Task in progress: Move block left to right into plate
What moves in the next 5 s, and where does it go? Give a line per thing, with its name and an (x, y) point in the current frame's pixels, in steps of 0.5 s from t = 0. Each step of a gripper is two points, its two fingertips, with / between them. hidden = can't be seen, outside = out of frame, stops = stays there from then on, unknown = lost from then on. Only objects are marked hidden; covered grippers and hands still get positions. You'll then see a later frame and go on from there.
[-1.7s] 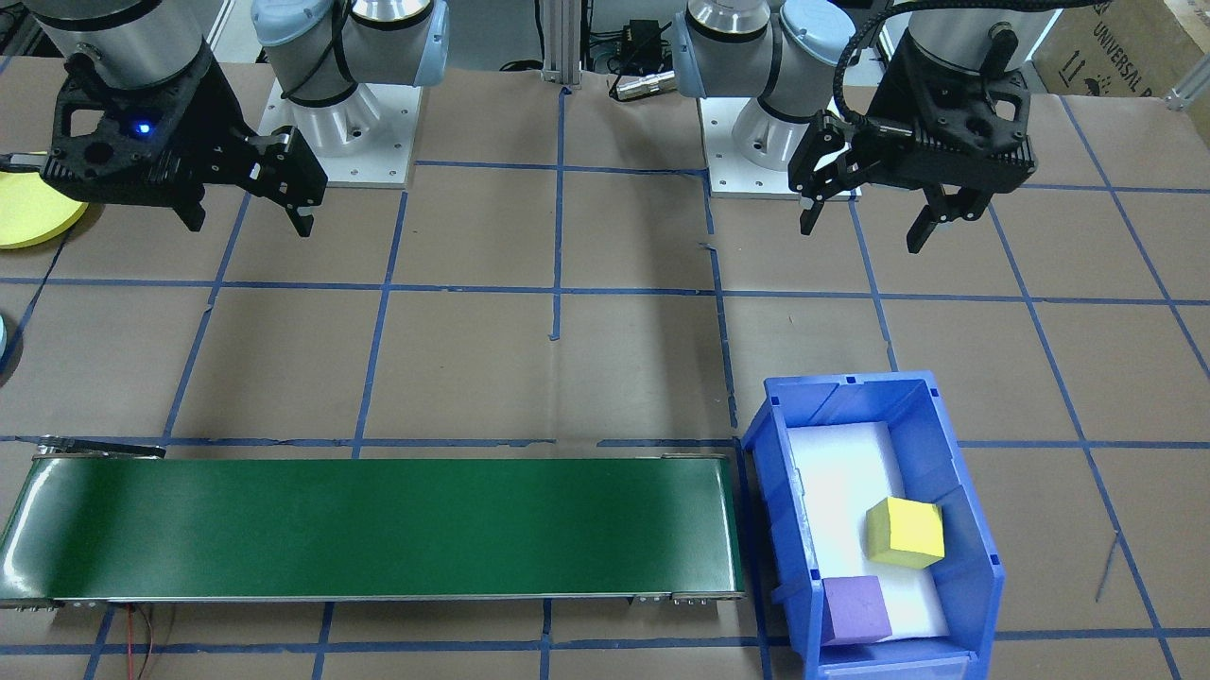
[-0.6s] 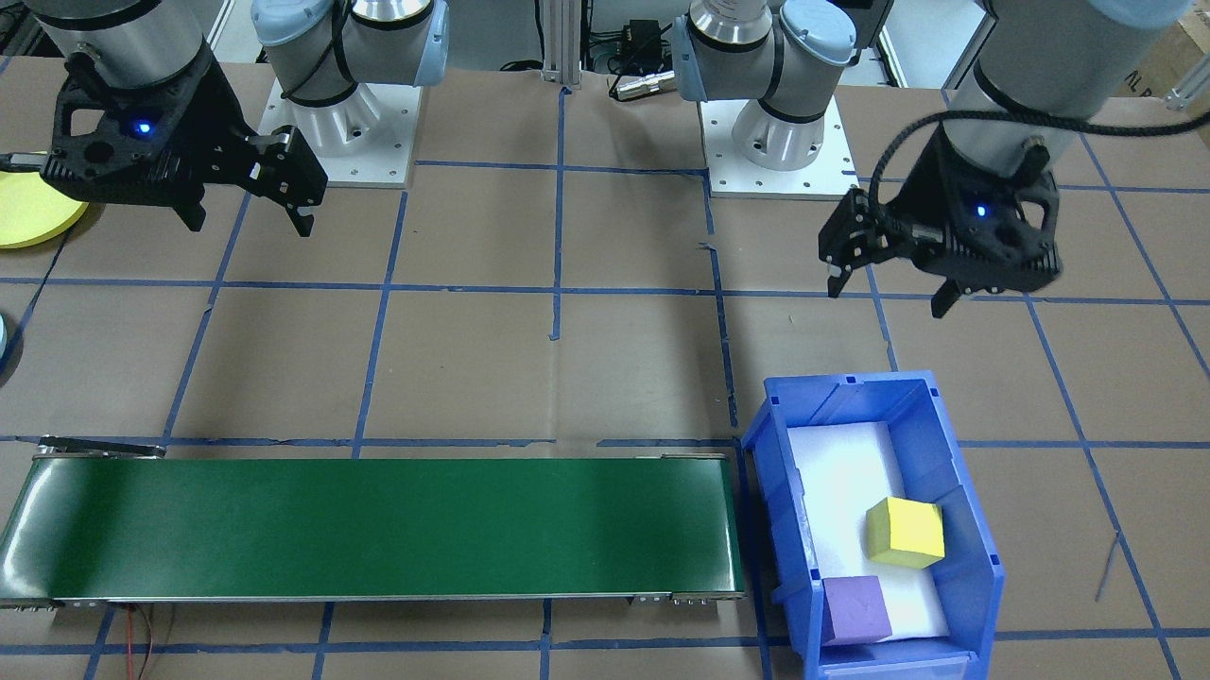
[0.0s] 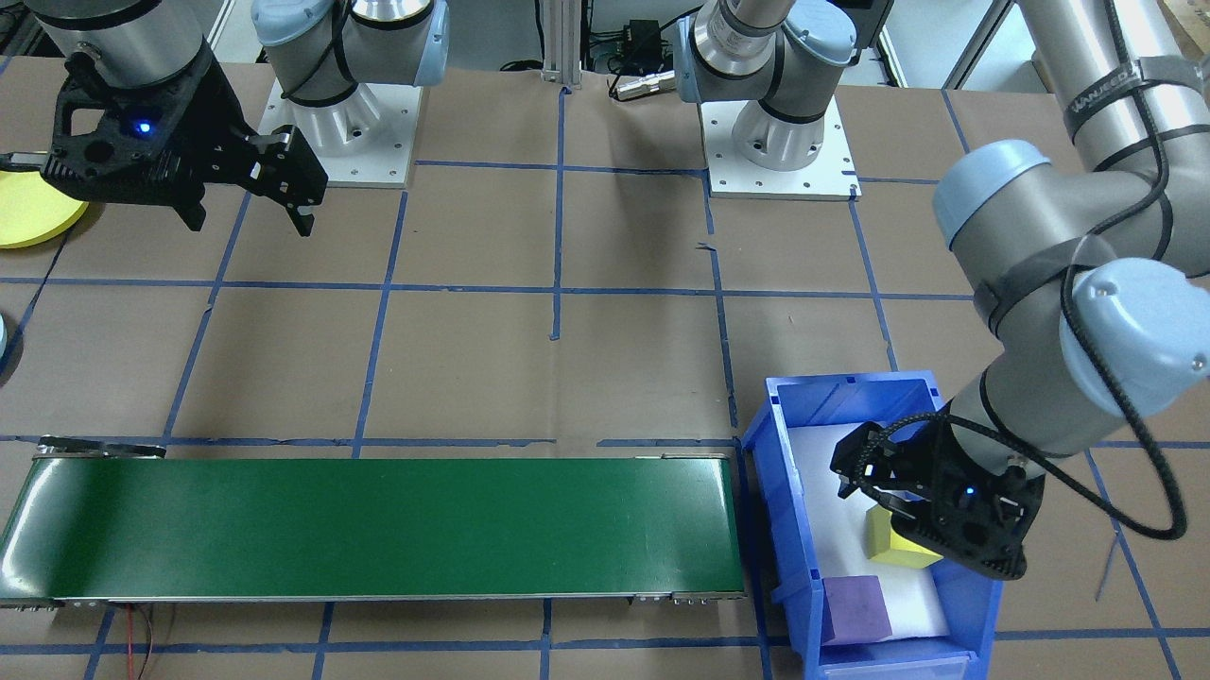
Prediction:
yellow block: (906, 533) (906, 533) (906, 533) (906, 533) (909, 531) (912, 530) (852, 526) (722, 520) (674, 520) (644, 521) (618, 521)
right gripper: (845, 495)/(940, 553) (860, 504)/(938, 563) (875, 514)/(936, 572) (890, 523)/(934, 581) (895, 521)/(934, 573) (899, 519)/(934, 564) (839, 513)/(871, 556) (705, 502)/(739, 551) (667, 494)/(716, 554) (650, 486)/(718, 560) (819, 541)/(873, 603)

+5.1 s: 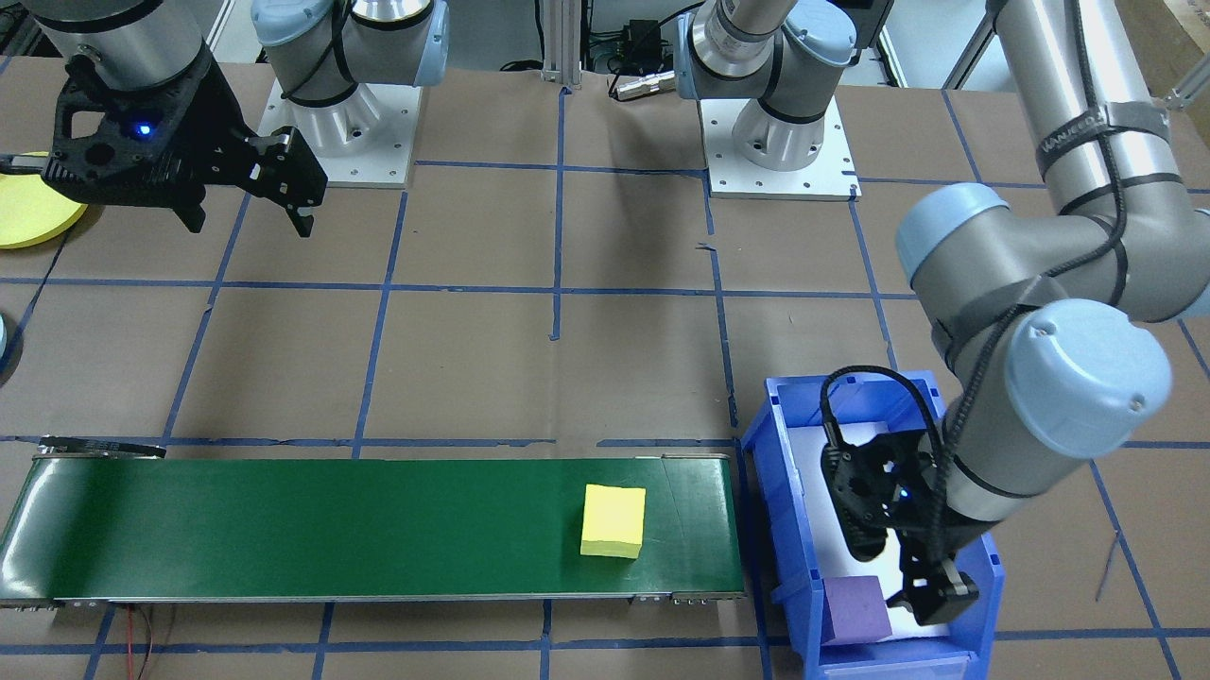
yellow block: (613, 521) (574, 521) (536, 521) (502, 521) (474, 522) (449, 522) (424, 523) (394, 523) (365, 523) (334, 523) (297, 523)
purple block: (855, 610) (855, 610) (855, 610) (865, 564) (842, 511) (755, 514) (669, 517) (641, 517) (618, 516) (594, 516) (559, 517)
left gripper: (197, 230)/(306, 236) (197, 230)/(307, 236) (198, 230)/(308, 236) (199, 230)/(308, 236) (199, 230)/(308, 236) (199, 230)/(307, 236) (199, 230)/(306, 236) (186, 234)/(295, 238) (172, 237)/(283, 240) (147, 259)/(257, 260) (64, 379)/(161, 377)
right gripper: (862, 555)/(911, 614) (857, 572)/(901, 625) (852, 589)/(890, 635) (860, 550)/(898, 596) (836, 496)/(875, 546) (744, 498)/(780, 549) (652, 500)/(686, 553) (675, 429)/(715, 481) (708, 352)/(754, 402) (739, 285)/(794, 330) (760, 269)/(844, 290)

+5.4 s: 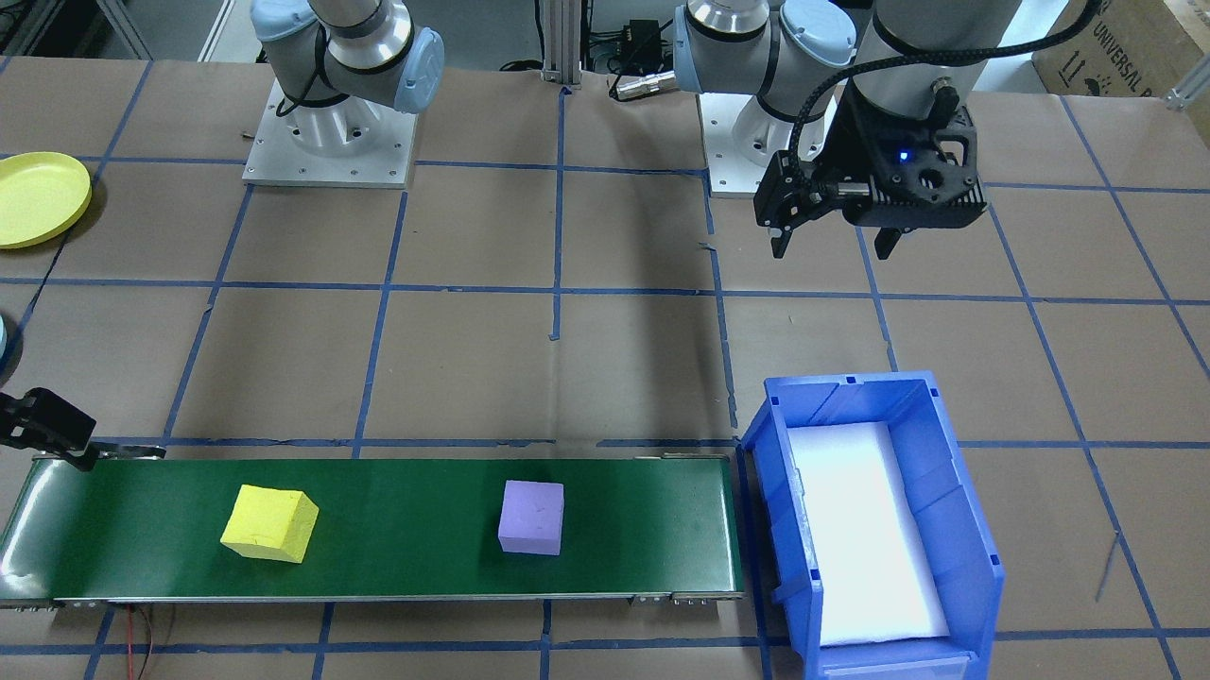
yellow block: (268, 523) (240, 523) (206, 523) (169, 523) (137, 525) (107, 527) (72, 519) (34, 509) (12, 412) (4, 263) (4, 220)
purple block: (531, 518) (502, 518) (469, 518) (433, 518) (402, 518) (374, 518) (343, 518) (311, 518) (278, 518) (244, 518) (212, 518)
left gripper: (0, 472)/(87, 467) (0, 502)/(94, 491) (3, 517)/(102, 504) (8, 523)/(111, 508) (16, 526)/(117, 511) (26, 528)/(122, 513) (19, 524)/(90, 509) (6, 517)/(46, 503) outside outside outside
right gripper: (777, 257)/(883, 259) (774, 254)/(882, 256) (773, 248)/(881, 250) (773, 239)/(881, 241) stops

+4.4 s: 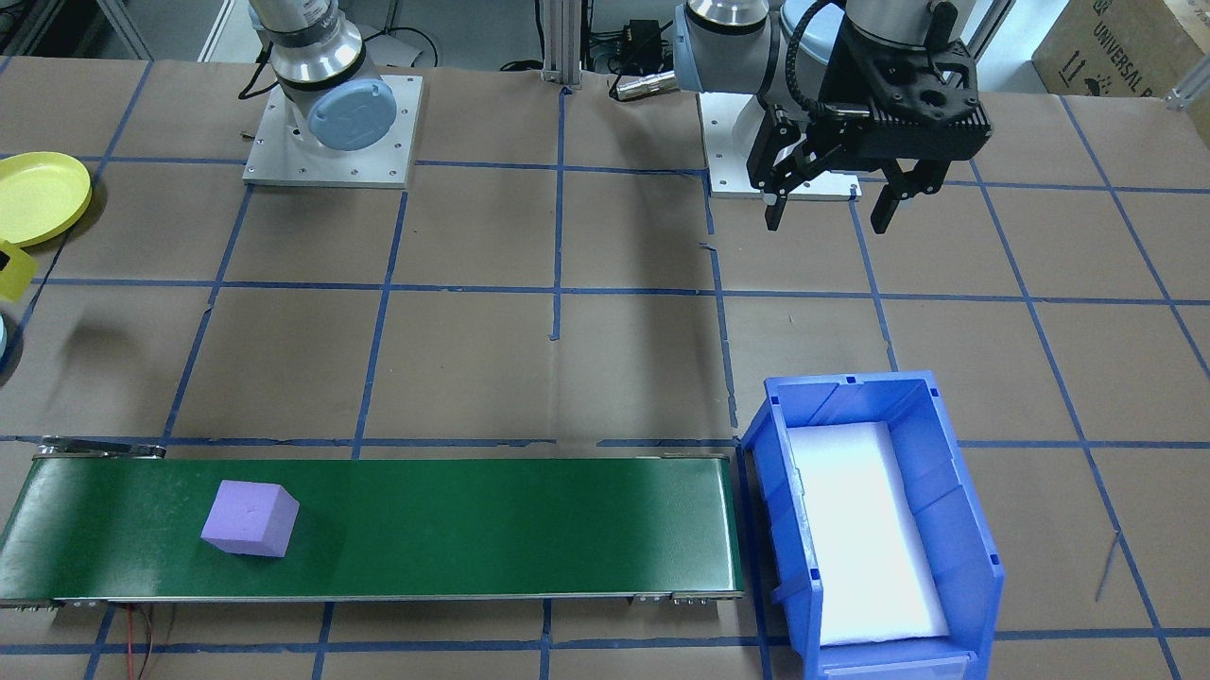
yellow block: (4, 270) (4, 227) (4, 188) (14, 195) (23, 202) stops
purple block: (250, 518) (217, 518) (185, 518) (160, 518) (133, 518) (97, 518) (62, 519) (40, 519) (25, 518) (17, 518) hidden
left gripper: outside outside outside outside outside outside (0, 529)/(42, 514) (0, 521)/(40, 520) (0, 509)/(39, 529) (0, 502)/(38, 535) outside

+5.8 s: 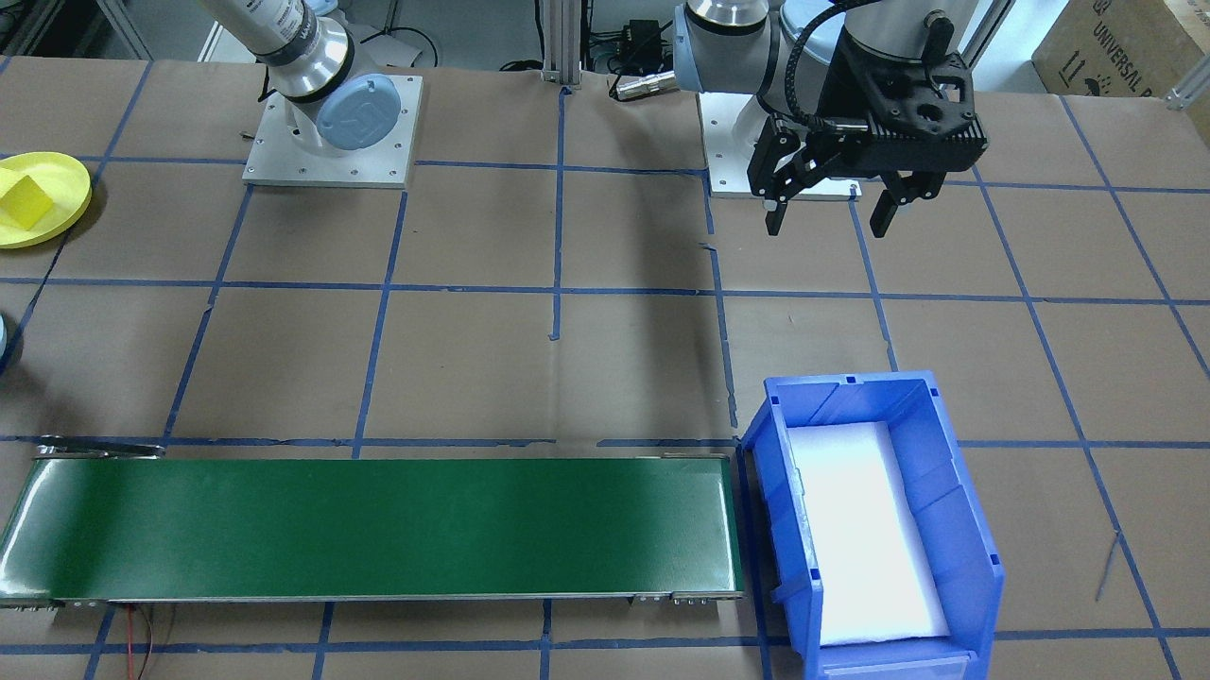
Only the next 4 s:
left gripper: outside outside outside (34, 257)/(136, 268) (81, 249)/(185, 262) (151, 238)/(255, 254) (208, 228)/(313, 247) (215, 226)/(318, 244) (221, 225)/(321, 242)

